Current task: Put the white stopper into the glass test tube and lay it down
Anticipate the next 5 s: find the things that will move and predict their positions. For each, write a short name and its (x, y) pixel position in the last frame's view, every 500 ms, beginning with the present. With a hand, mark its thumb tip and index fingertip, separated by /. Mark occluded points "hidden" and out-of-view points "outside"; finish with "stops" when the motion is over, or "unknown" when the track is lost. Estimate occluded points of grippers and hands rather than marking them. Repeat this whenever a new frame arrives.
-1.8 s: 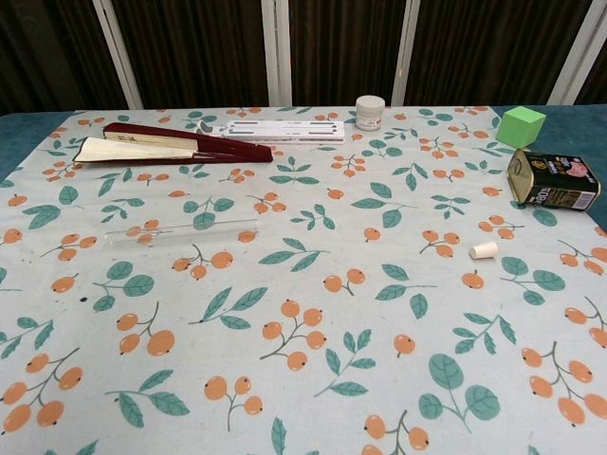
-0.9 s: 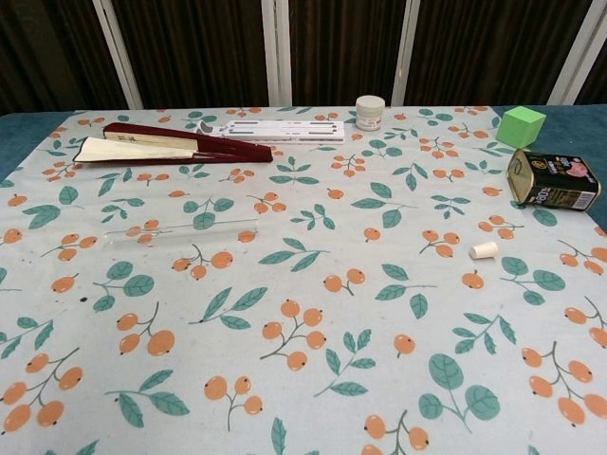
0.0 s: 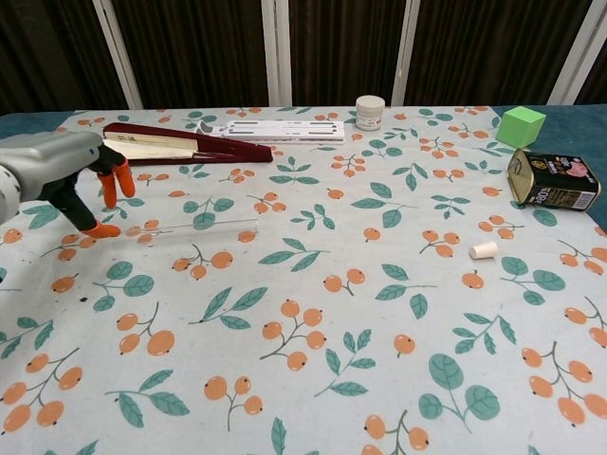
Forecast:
clear glass test tube: (181, 233) (181, 233) (181, 233) (182, 226) (198, 181) (210, 115) (207, 53) (189, 17) (178, 9) (179, 14) (182, 19)
left hand: (120, 231)/(111, 207) (138, 241)/(128, 220) (153, 249)/(142, 232) (157, 245)/(142, 232) (170, 200)/(152, 188) (178, 136)/(160, 125) (179, 81)/(161, 72) (167, 47)/(149, 38) (156, 39)/(138, 29) (155, 43)/(136, 35) (155, 49)/(136, 41)
right hand: outside outside outside outside outside outside outside (517, 197)/(503, 144) (508, 243)/(492, 203) (506, 261)/(494, 228) (495, 263)/(487, 234)

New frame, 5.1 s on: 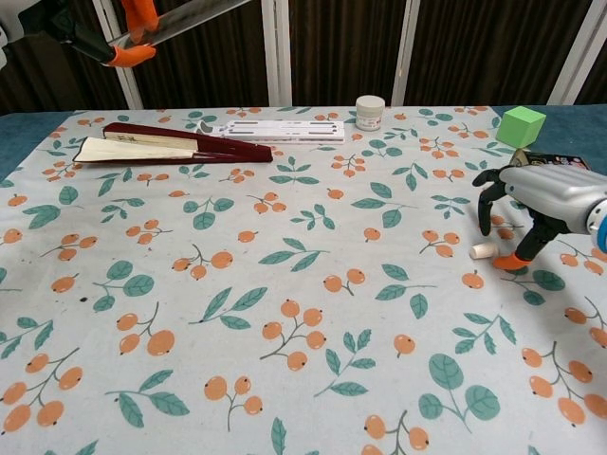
clear glass test tube: (183, 20) (178, 18) (176, 15) (176, 14) (194, 24) (226, 45) (260, 56) (282, 53) (297, 49) (300, 50) (289, 46)
small white stopper: (484, 250) (484, 250) (483, 248) (480, 239) (481, 180) (491, 75) (489, 11) (473, 0) (457, 0) (449, 0) (444, 0)
left hand: (156, 50)/(137, 42) (152, 48)/(133, 41) (150, 45)/(131, 38) (150, 44)/(132, 37) (166, 56)/(148, 48) (198, 78)/(180, 71) (232, 92)/(214, 86) (255, 88)/(236, 83) (269, 85)/(250, 81) (272, 87)/(253, 84) (262, 84)/(242, 80)
right hand: (493, 263)/(486, 234) (487, 261)/(484, 238) (485, 258)/(483, 239) (481, 248)/(480, 232) (481, 190)/(482, 172) (490, 88)/(494, 64) (490, 20)/(493, 6) (474, 2)/(477, 0) (458, 0)/(461, 0) (451, 0)/(453, 0) (447, 1)/(448, 0)

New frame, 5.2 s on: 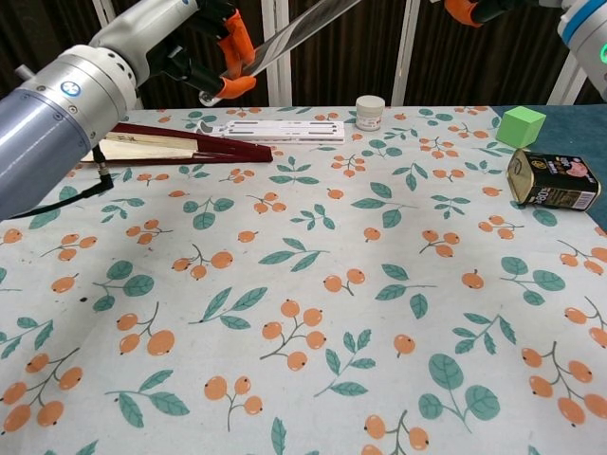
clear glass test tube: (283, 44) (287, 48) (302, 51) (309, 58) (319, 64) (311, 57) (312, 54) (307, 51) (304, 54) (309, 52) (315, 47)
small white stopper: (442, 0) (427, 0) (421, 0) (414, 0) (409, 0) (411, 0) (412, 0) (413, 0) (412, 0) stops
left hand: (255, 82)/(235, 77) (261, 84)/(241, 82) (276, 87)/(255, 84) (284, 92)/(263, 88) (295, 97)/(273, 94) (286, 90)/(265, 86) (287, 88)/(266, 84) (283, 84)/(261, 82) (280, 86)/(259, 83) (285, 85)/(263, 82) (288, 82)/(267, 79)
right hand: (445, 1)/(446, 0) (431, 0)/(431, 0) (426, 0)/(425, 0) (419, 0)/(417, 0) (413, 1)/(413, 0) (414, 1)/(414, 0) (416, 0)/(415, 0) (416, 0)/(416, 0) (416, 0)/(415, 0) (414, 0)/(414, 0) (412, 2)/(411, 0)

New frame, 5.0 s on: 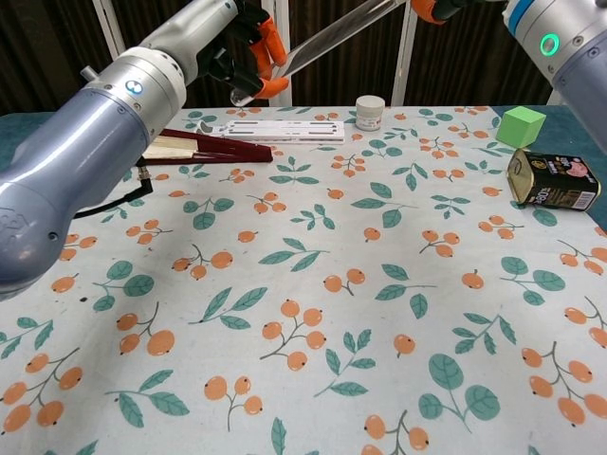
clear glass test tube: (315, 47) (319, 50) (325, 46) (332, 45) (336, 40) (329, 41) (282, 67) (238, 162) (238, 244) (245, 255) (245, 255)
small white stopper: (407, 0) (407, 0) (409, 0) (412, 0) (416, 0) (412, 1) (365, 37) (306, 175) (291, 202) (296, 205) (296, 205)
left hand: (288, 82)/(267, 79) (293, 85)/(270, 82) (300, 81)/(278, 78) (307, 79)/(285, 76) (313, 73)/(289, 71) (307, 72)/(283, 70) (262, 91)/(239, 88) (226, 151)/(201, 150) (215, 181)/(199, 171) (183, 186)/(185, 118) outside
right hand: (412, 2)/(411, 0) (412, 2)/(411, 0) (414, 2)/(412, 0) (417, 1)/(416, 0) (418, 3)/(418, 0) (431, 4)/(431, 0) (471, 9)/(467, 0) (501, 5)/(496, 0) (514, 7)/(509, 0) (519, 33)/(517, 0) outside

